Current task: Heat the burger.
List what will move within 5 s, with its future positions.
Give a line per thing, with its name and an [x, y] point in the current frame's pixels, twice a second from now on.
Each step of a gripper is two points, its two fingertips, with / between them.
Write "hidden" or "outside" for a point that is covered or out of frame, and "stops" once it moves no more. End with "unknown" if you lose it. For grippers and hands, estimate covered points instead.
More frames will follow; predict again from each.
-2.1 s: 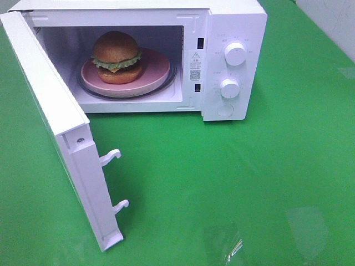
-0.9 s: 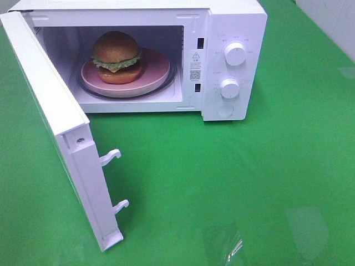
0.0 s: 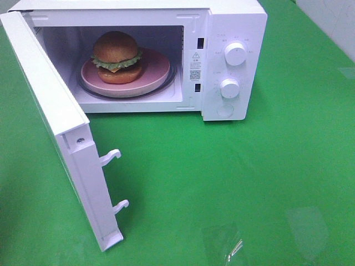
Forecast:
white microwave door: [58, 121] [58, 121] [58, 121] [58, 121] [59, 120] [74, 106] [94, 89] [114, 72] [114, 70] [114, 68] [114, 68]
left gripper: outside outside outside outside [31, 99]/[34, 102] [59, 91]/[62, 94] [94, 80]/[98, 83] [129, 70]/[133, 73] [155, 66]/[158, 68] [177, 66]/[181, 68] [186, 64]/[190, 66]

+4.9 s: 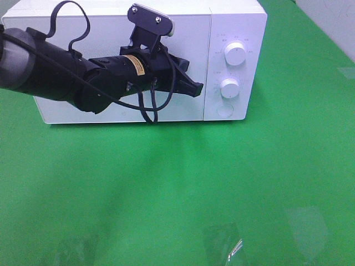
left gripper: [185, 63]/[189, 65] [191, 68]/[196, 70] [179, 114]/[183, 117] [140, 140]/[145, 143] [83, 105]/[89, 109] outside outside outside outside outside outside

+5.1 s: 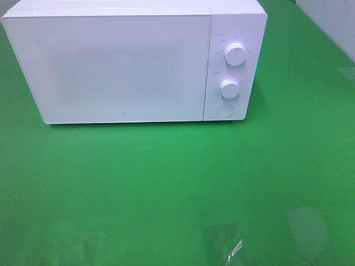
right gripper: outside outside outside outside outside [354, 50]/[343, 48] [329, 68]/[306, 64] [303, 90]/[270, 85] [279, 115]/[243, 111] [254, 96]/[221, 95] [243, 87]/[210, 86]

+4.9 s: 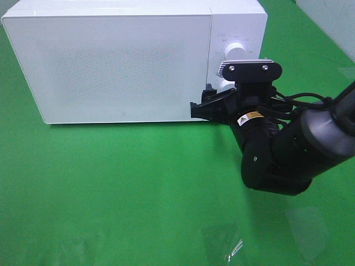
right gripper: [243, 88]/[209, 87] [244, 84]/[211, 83] [244, 85]/[212, 84] [239, 85]/[220, 85] [234, 90]/[224, 83] [230, 95]/[228, 80] [228, 96]/[230, 79] [228, 96]/[231, 79] [227, 98]/[230, 78] [226, 100]/[230, 76] [226, 99]/[231, 74]

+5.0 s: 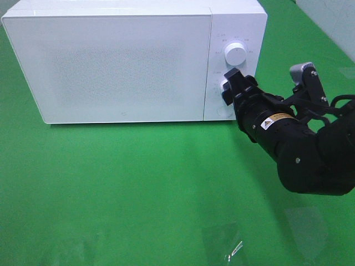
right gripper: [226, 99]/[231, 74] [248, 99]/[260, 75] [275, 133]/[286, 118] [316, 152]/[333, 125] outside outside outside outside outside outside outside

